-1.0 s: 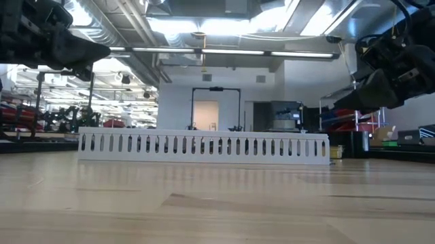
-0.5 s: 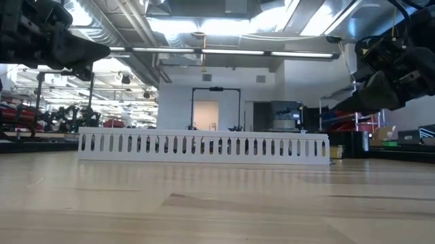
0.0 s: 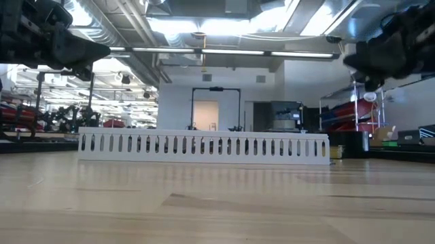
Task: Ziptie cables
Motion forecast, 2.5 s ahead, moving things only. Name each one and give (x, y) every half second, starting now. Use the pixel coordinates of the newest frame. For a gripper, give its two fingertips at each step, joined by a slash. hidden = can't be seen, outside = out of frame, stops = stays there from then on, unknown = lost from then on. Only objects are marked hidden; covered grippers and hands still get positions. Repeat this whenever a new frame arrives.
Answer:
robot's right gripper: (345, 64)/(344, 65) (346, 46)/(345, 47) (346, 53)/(345, 54) stops

